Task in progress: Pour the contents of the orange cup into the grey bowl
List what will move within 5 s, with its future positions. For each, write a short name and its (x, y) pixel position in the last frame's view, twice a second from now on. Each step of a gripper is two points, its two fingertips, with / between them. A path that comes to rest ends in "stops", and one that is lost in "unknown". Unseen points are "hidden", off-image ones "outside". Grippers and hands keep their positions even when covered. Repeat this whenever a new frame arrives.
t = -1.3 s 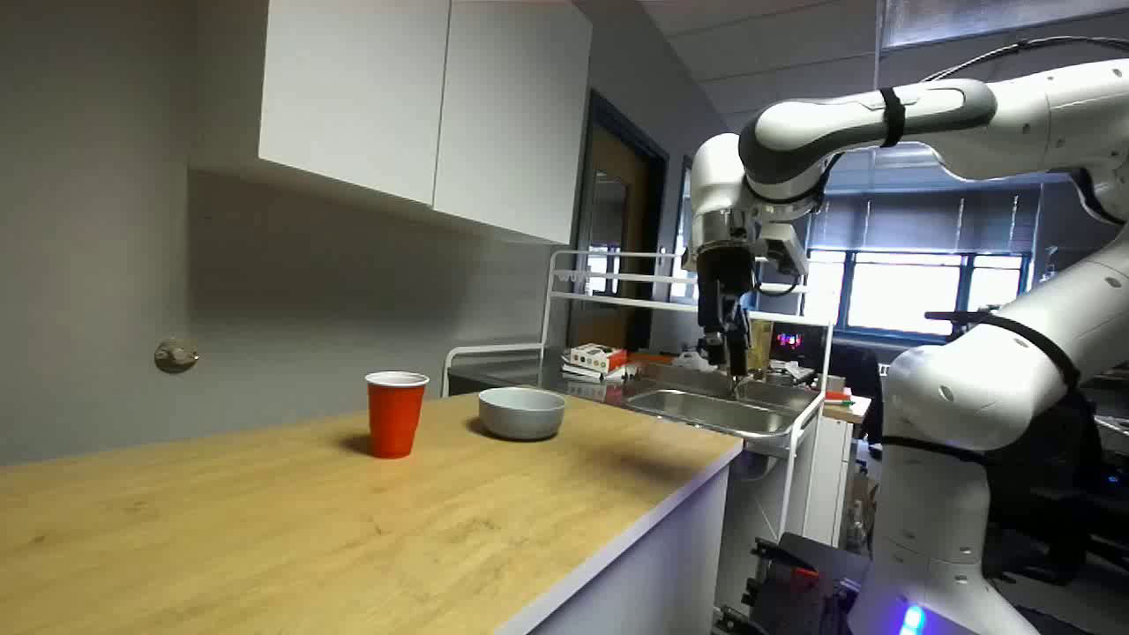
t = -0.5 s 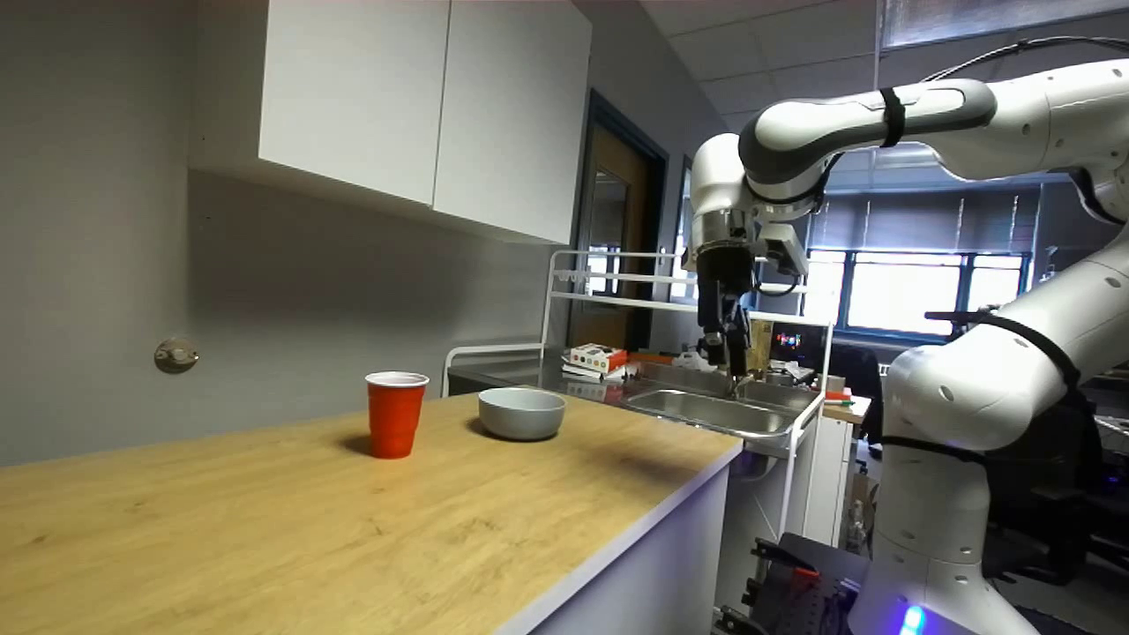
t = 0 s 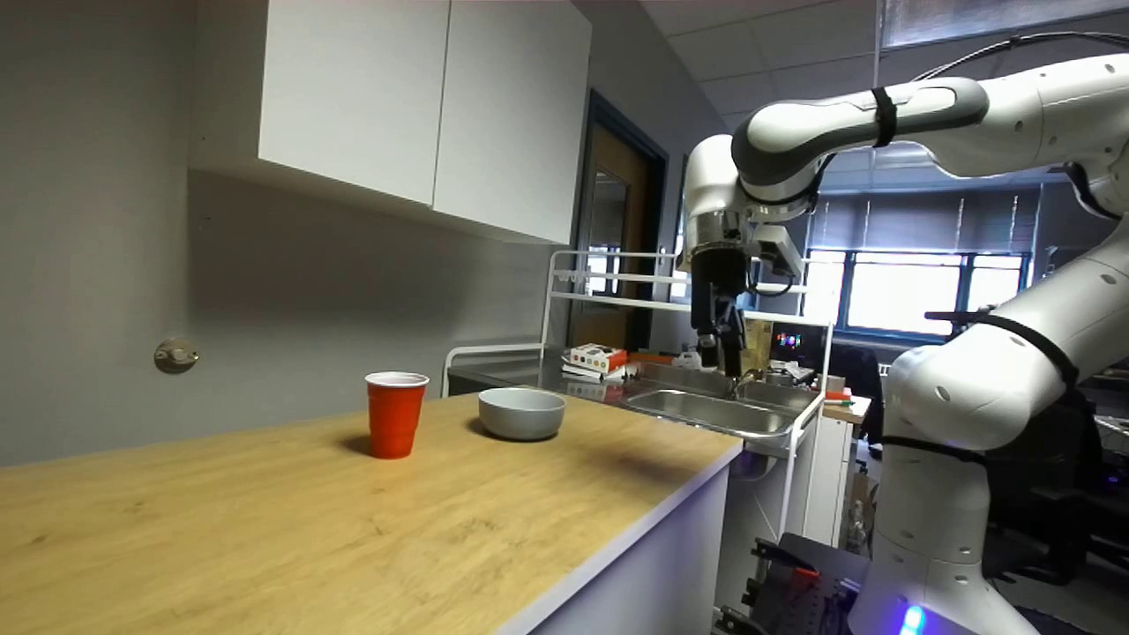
gripper: (730, 375)/(709, 365) (670, 368)/(647, 358) (585, 359)/(555, 349) (494, 329)/(453, 325) (427, 323)/(378, 327) (406, 326)/(356, 331) (408, 334)/(360, 338) (404, 384)/(356, 388) (393, 398)/(365, 400) (383, 404)/(381, 405) (380, 390)/(379, 390)

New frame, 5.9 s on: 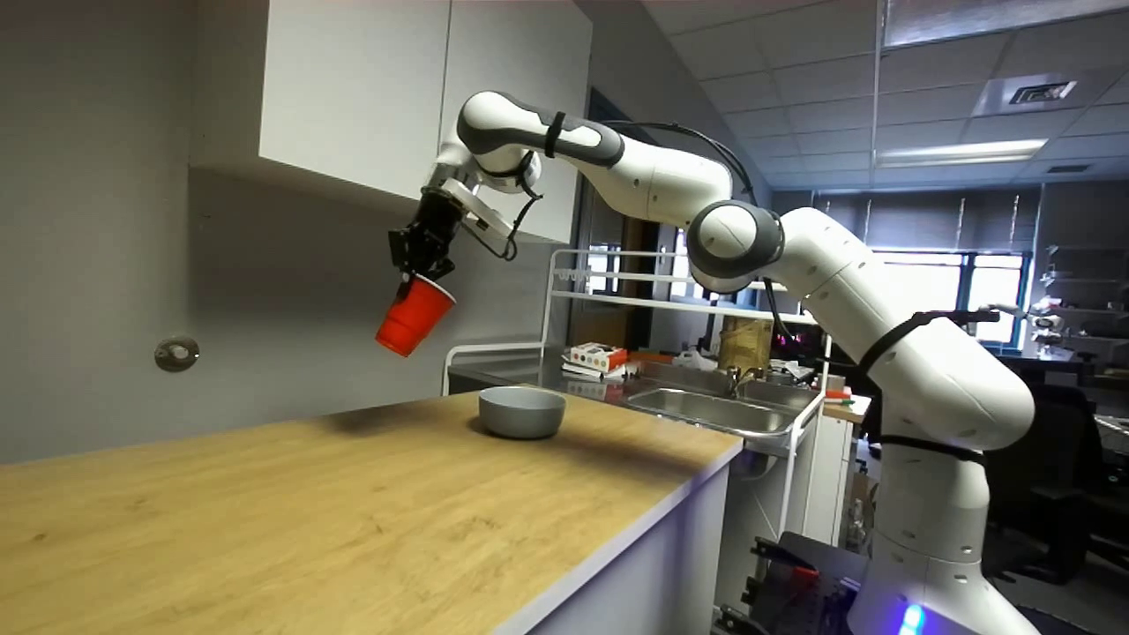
orange plastic cup: (415, 314) (450, 329) (466, 332) (474, 338) (488, 350) (509, 352) (514, 328) (498, 330) (487, 338) (490, 326) (494, 314)
gripper: (404, 299)/(403, 298) (444, 317)/(444, 316) (465, 316)/(464, 315) (471, 317)/(470, 316) (488, 335)/(488, 334) (515, 336)/(515, 335) (524, 302)/(523, 300) (499, 312)/(498, 311) (489, 321)/(488, 320) (501, 310)/(501, 309) (503, 295)/(503, 294)

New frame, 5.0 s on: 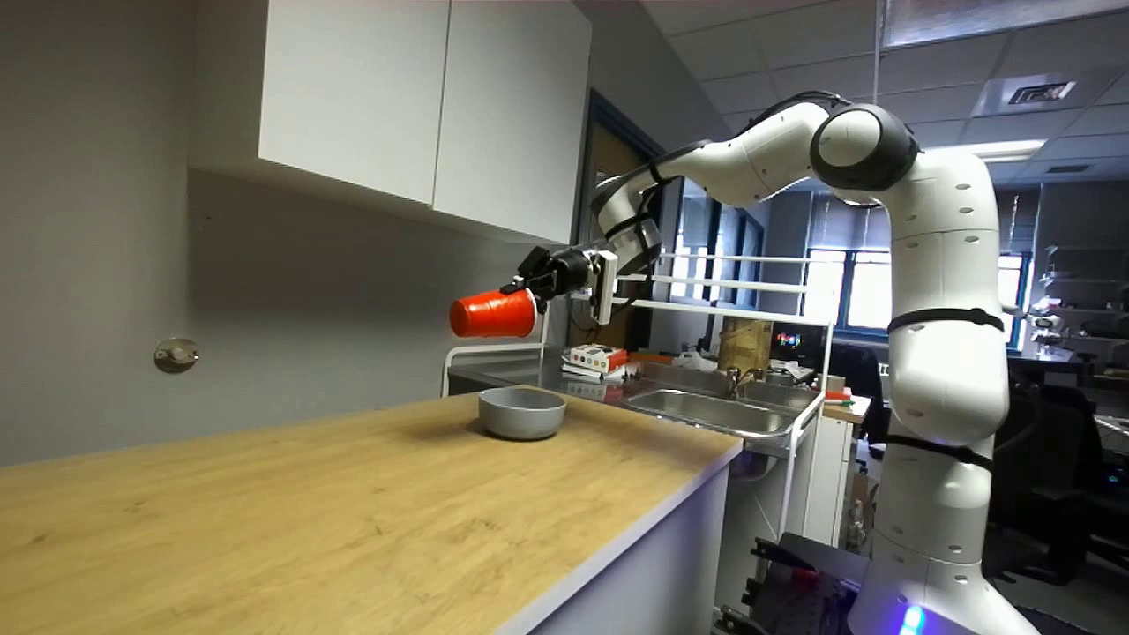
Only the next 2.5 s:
orange plastic cup: (494, 314) (496, 301) (499, 286) (498, 276) stops
small brown pellet: hidden hidden (520, 346) (565, 460) (598, 517) (616, 526)
gripper: (503, 295)/(503, 294) (506, 282)/(506, 281) (511, 267)/(511, 266) (510, 258)/(511, 256) stops

